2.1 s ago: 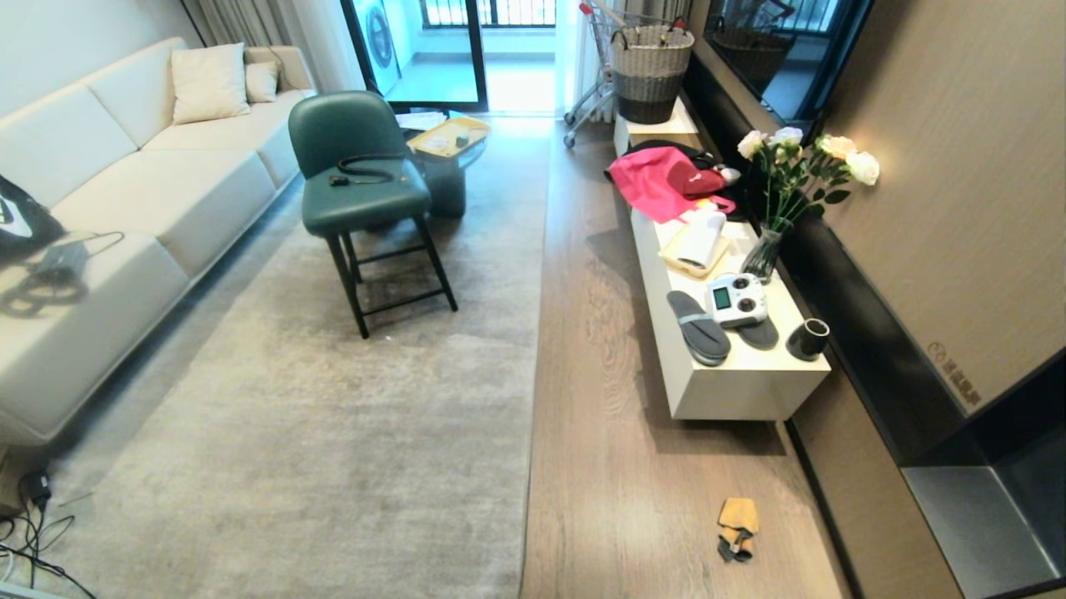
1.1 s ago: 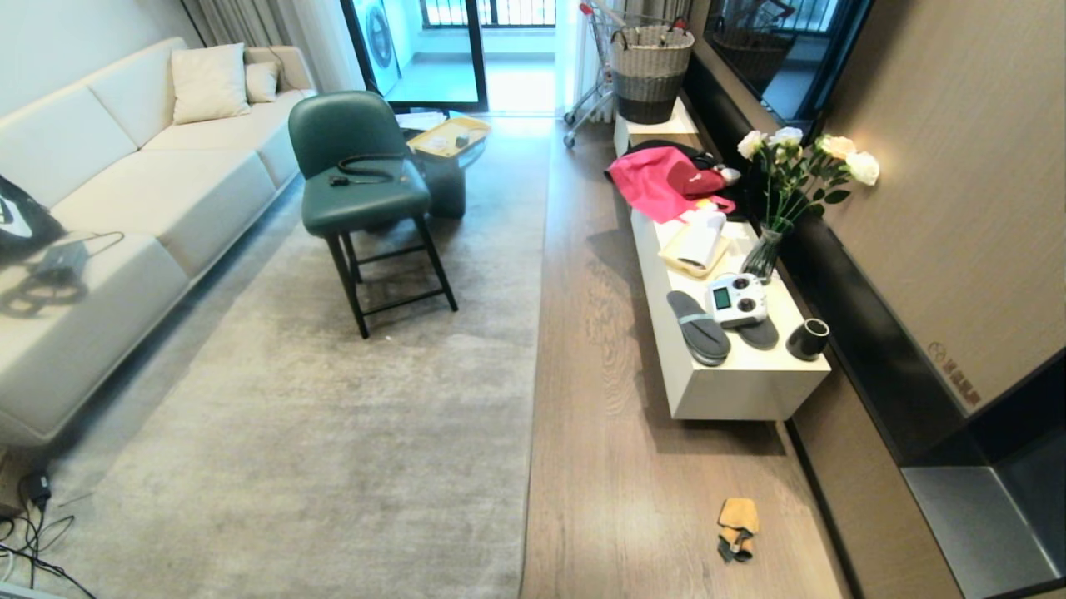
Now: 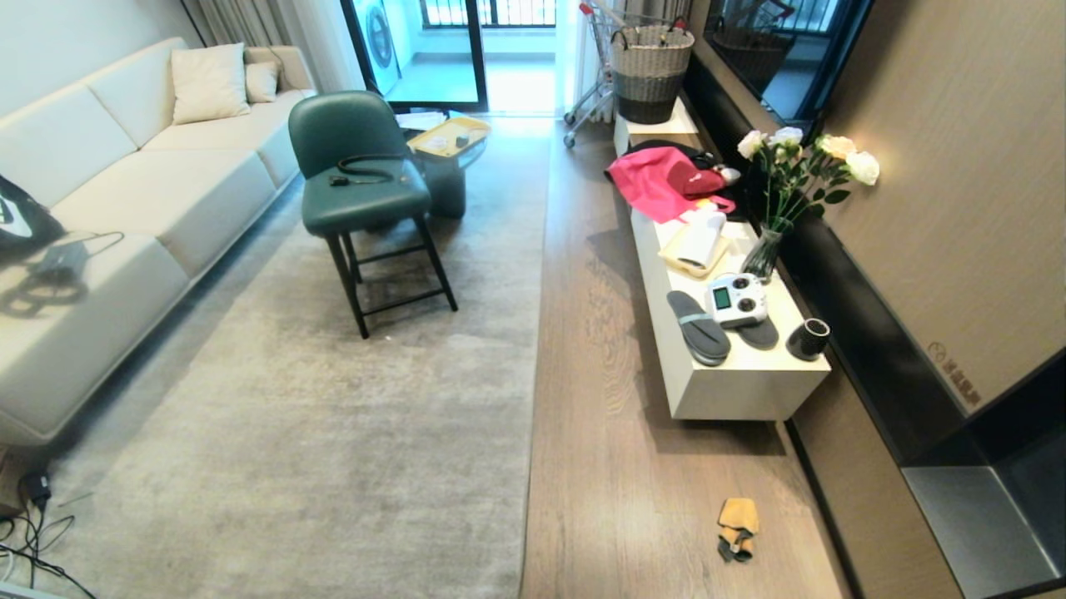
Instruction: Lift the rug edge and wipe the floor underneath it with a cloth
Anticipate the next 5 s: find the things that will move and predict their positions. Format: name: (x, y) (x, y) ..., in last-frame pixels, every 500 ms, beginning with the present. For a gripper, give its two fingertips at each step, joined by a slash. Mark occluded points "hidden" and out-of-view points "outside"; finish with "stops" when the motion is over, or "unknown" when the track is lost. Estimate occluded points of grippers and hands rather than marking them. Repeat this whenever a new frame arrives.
orange and dark grey cloth: (738, 529) (738, 529) (738, 529) (740, 527) (743, 525) (747, 522) (752, 518) (760, 510) (770, 500) (782, 489) (796, 477)

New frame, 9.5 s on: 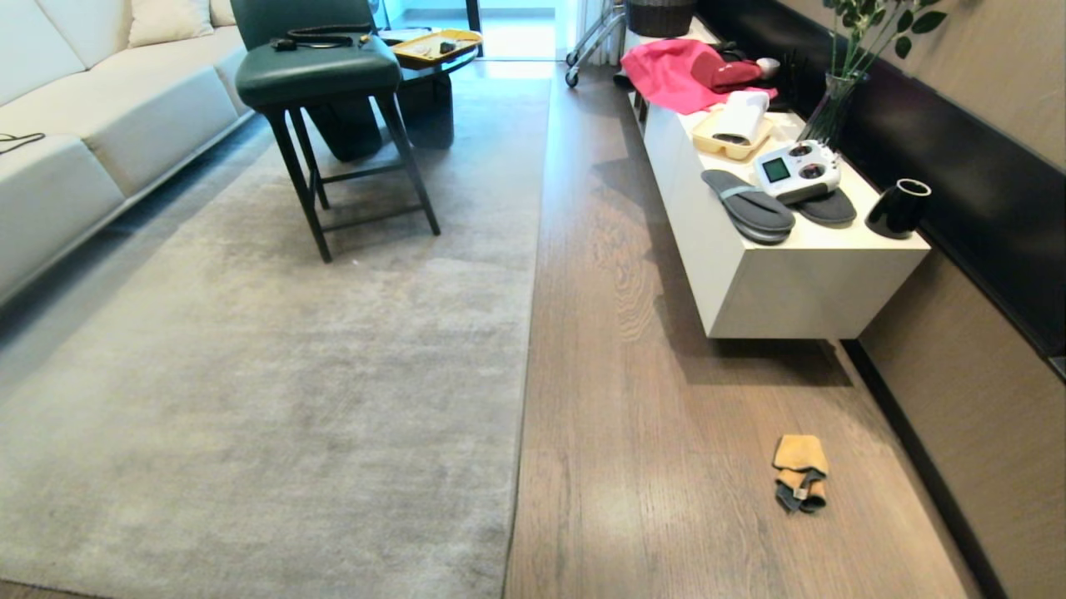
orange and dark grey cloth: (801, 473) (804, 461) (807, 449) (813, 433) (823, 410) (837, 388) (852, 367) (871, 345) (895, 325) (925, 306) (938, 298)

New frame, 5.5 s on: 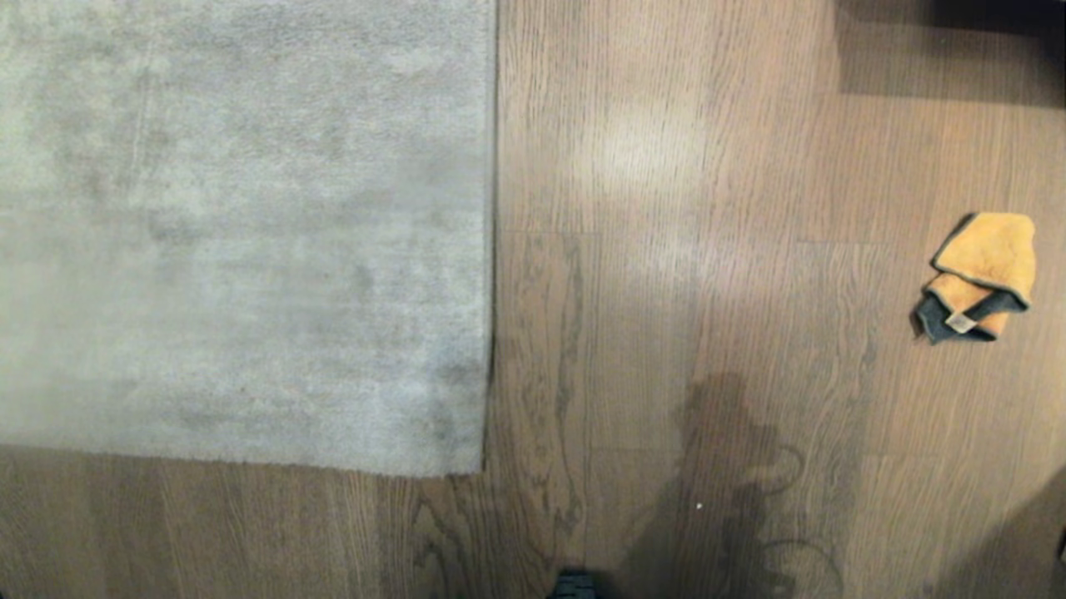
orange and dark grey cloth: (974, 278) (1015, 261) (1023, 258) stops

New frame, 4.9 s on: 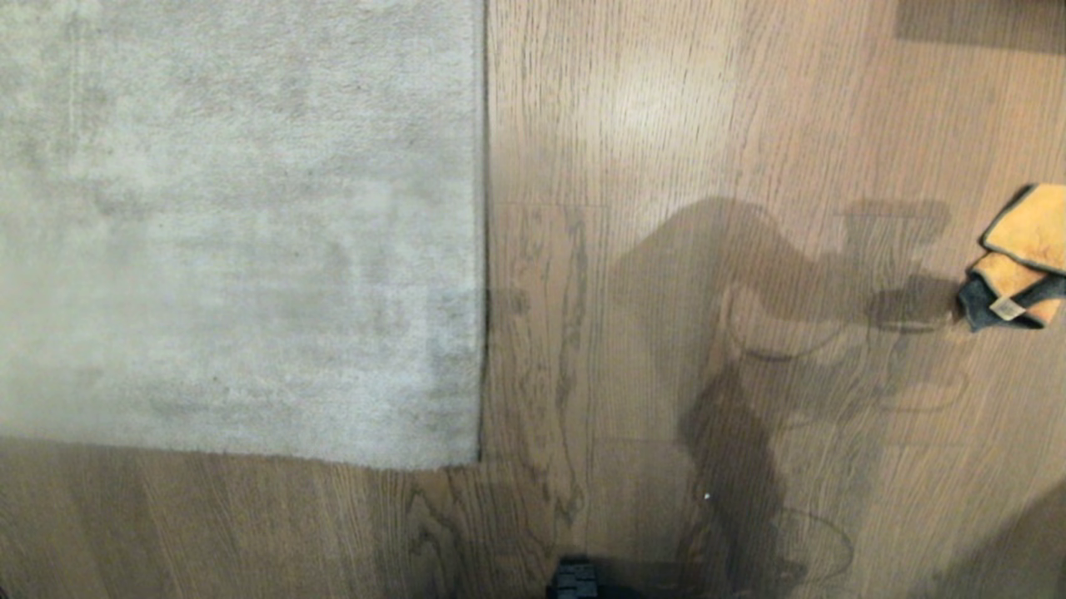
orange and dark grey cloth: (1023, 258) (1023, 258) (1023, 258) (1023, 258) (1023, 258) (1023, 257) (1029, 255) (1039, 251) (1051, 248) (1060, 259) (1061, 294)
robot's right gripper: outside outside (1055, 255)/outside (1038, 262)/outside (1029, 250)/outside (1034, 257)/outside (1057, 262)/(1062, 265) outside outside outside outside

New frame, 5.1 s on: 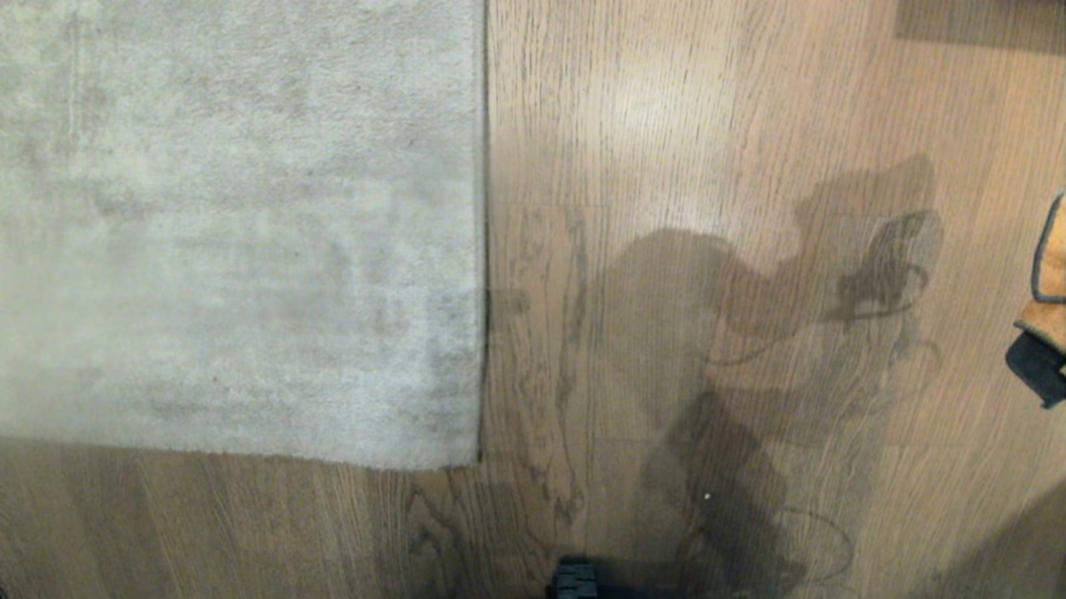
orange and dark grey cloth: (1061, 304) (1045, 387) (1043, 483) (1045, 533) (1048, 576) stops

